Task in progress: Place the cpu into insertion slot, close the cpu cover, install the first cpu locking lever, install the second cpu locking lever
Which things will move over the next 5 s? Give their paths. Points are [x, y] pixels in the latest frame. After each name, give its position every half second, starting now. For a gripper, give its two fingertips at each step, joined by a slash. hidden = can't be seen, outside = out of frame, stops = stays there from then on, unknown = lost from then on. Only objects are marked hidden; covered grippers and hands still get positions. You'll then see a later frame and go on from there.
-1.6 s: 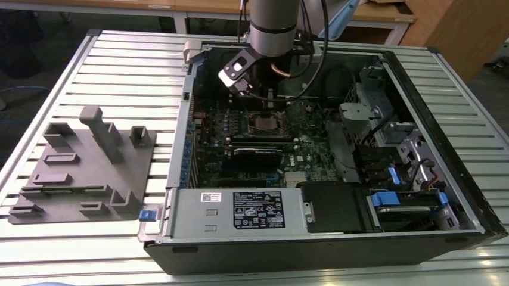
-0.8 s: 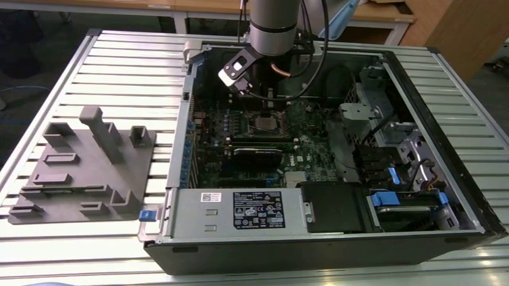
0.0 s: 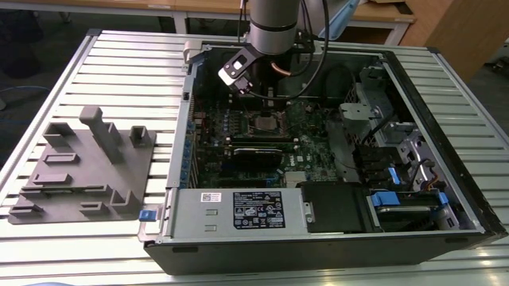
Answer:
gripper: [267, 121]/[267, 121] [268, 121]/[268, 121] [268, 121]/[268, 121] [268, 121]/[268, 121] [269, 121]/[269, 121] [269, 122]/[269, 121] [269, 121]/[269, 121] [269, 121]/[269, 120] [269, 117]/[269, 117] [270, 113]/[270, 113] [270, 111]/[270, 111]

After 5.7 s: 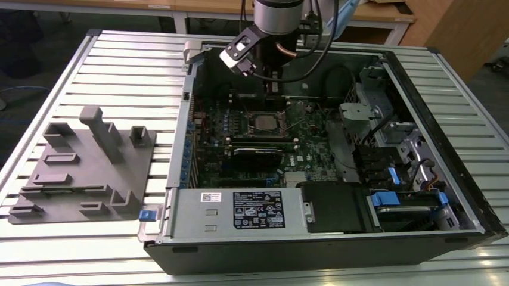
gripper: [270, 111]/[270, 111] [270, 111]/[270, 111] [270, 110]/[270, 110] [270, 110]/[270, 109] [271, 110]/[271, 109] [272, 110]/[272, 109] [272, 110]/[272, 109] [272, 110]/[272, 109] [274, 109]/[274, 109] [279, 109]/[279, 109] [283, 109]/[283, 109]

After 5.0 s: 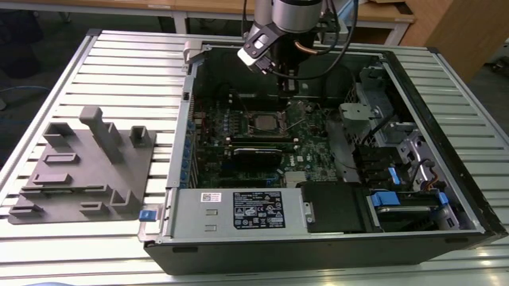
gripper: [283, 109]/[283, 109] [287, 109]/[287, 109] [291, 109]/[291, 109] [297, 109]/[297, 109] [299, 109]/[299, 109] stops

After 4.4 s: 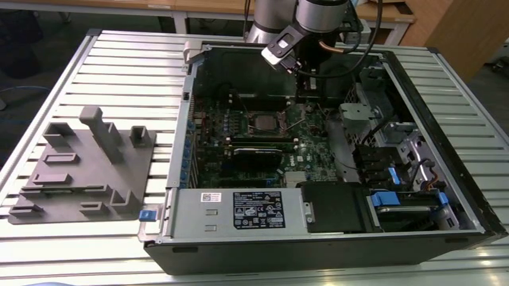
gripper: [300, 108]/[300, 108] [301, 108]/[301, 108] [303, 108]/[303, 108] [306, 108]/[306, 108] [309, 108]/[309, 108] stops

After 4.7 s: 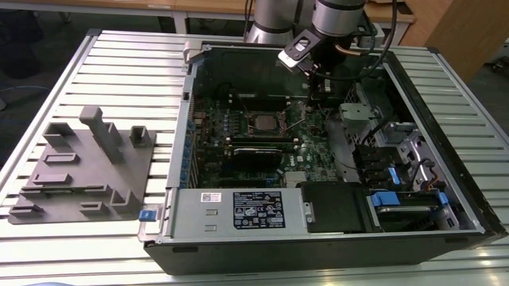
metal cpu locking lever: [297, 122] [297, 122] [297, 122] [297, 122] [297, 122] [297, 122] [296, 122] [296, 121] [290, 116] [284, 114] [282, 114]
gripper: [312, 110]/[312, 110] [312, 110]/[312, 110] [312, 110]/[312, 110] [312, 110]/[312, 110] [313, 111]/[313, 111] [312, 114]/[312, 114] [312, 115]/[312, 115] [306, 115]/[306, 115] [296, 116]/[296, 116] [288, 116]/[288, 116] [286, 117]/[286, 116]

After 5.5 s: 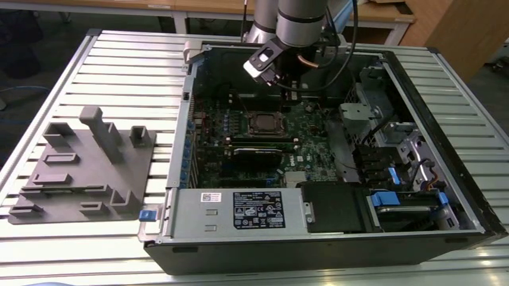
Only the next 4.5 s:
gripper: [286, 117]/[286, 116] [285, 117]/[285, 117] [285, 117]/[285, 117] [284, 117]/[284, 117] [283, 117]/[283, 117] [283, 117]/[283, 117] [282, 117]/[282, 117] [281, 117]/[281, 117] [279, 118]/[279, 117] [272, 119]/[272, 119]

